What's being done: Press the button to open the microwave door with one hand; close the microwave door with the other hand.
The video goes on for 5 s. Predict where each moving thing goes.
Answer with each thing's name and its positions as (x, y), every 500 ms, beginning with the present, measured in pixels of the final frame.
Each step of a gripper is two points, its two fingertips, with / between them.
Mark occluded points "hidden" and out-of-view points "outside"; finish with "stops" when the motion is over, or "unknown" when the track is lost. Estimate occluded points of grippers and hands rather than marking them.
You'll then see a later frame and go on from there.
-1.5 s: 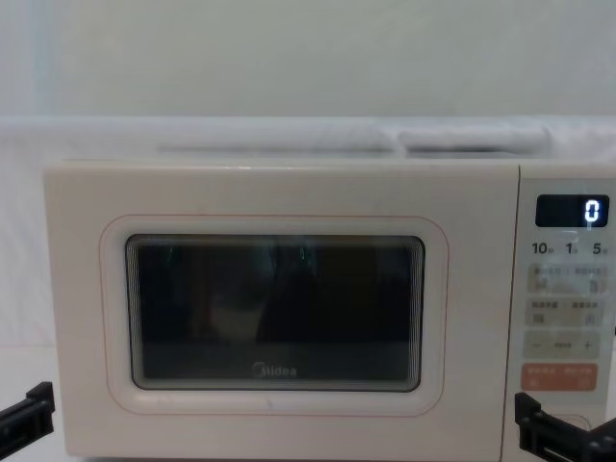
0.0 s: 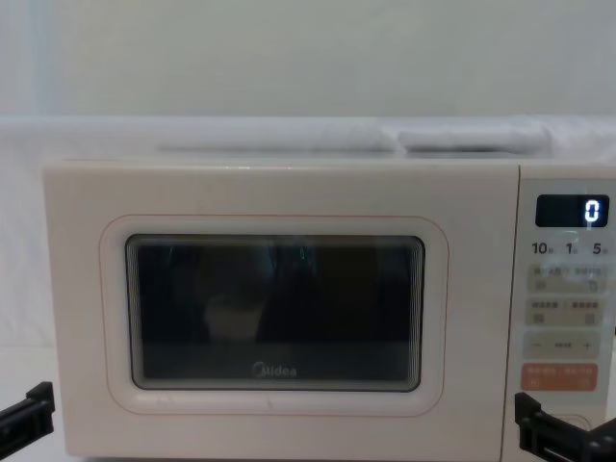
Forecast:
right gripper: (523, 405)/(614, 400) (534, 403)/(609, 396) (546, 400)/(602, 391) (568, 398)/(588, 394) (574, 398)/(588, 396) (572, 405)/(583, 404) (564, 419)/(575, 418) (556, 432)/(566, 431) (549, 434)/(559, 433) stops

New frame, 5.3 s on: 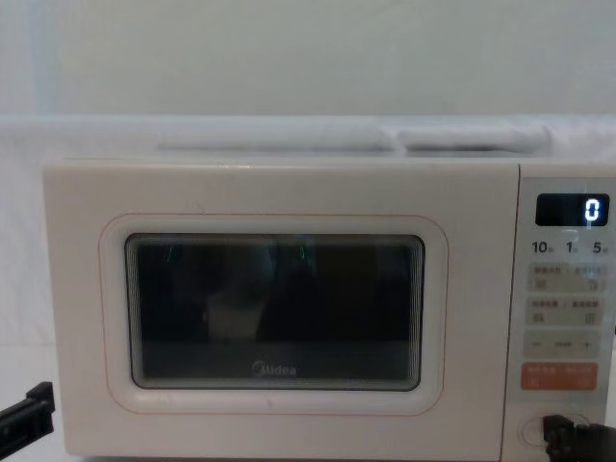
cream microwave door with dark window: (281, 312) (281, 312) (281, 312) (278, 312) (285, 318) (126, 324) (80, 323) (43, 322) stops
right gripper: (550, 427)/(560, 426) (551, 429)/(561, 428) (547, 427)/(557, 426) (540, 426)/(551, 425) (539, 426)/(550, 425) (551, 425)/(561, 424) (575, 423)/(586, 422) (592, 422)/(606, 421) (582, 429)/(610, 427) (572, 436)/(614, 433) (568, 439)/(614, 435)

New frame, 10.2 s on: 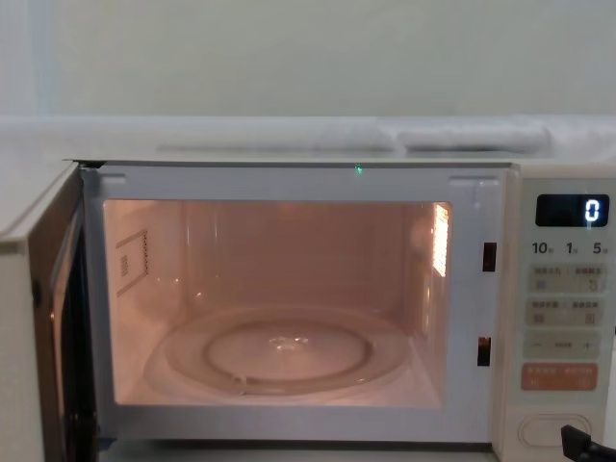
cream microwave door with dark window: (43, 322) (43, 322) (43, 322) (43, 322) (56, 323) (150, 325) (258, 321) (289, 317) stops
left gripper: outside outside outside outside outside (58, 249)/(48, 245) (166, 232)/(156, 228) (241, 223)/(232, 219) (272, 217)/(262, 214) (303, 212)/(293, 209) (304, 209)/(293, 206)

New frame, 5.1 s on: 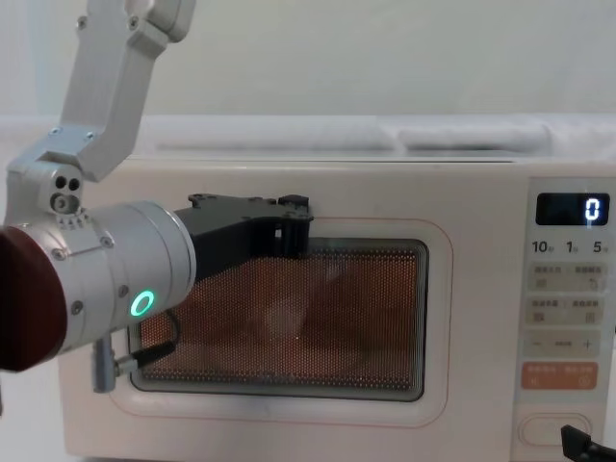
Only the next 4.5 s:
left gripper: (304, 208)/(294, 206) (310, 210)/(298, 208) (306, 214)/(294, 213) (293, 214)/(281, 212) (261, 239)/(241, 236) (243, 278)/(183, 267) (208, 330)/(131, 319) (174, 381)/(80, 372) (155, 407)/(56, 399) (145, 424)/(44, 417)

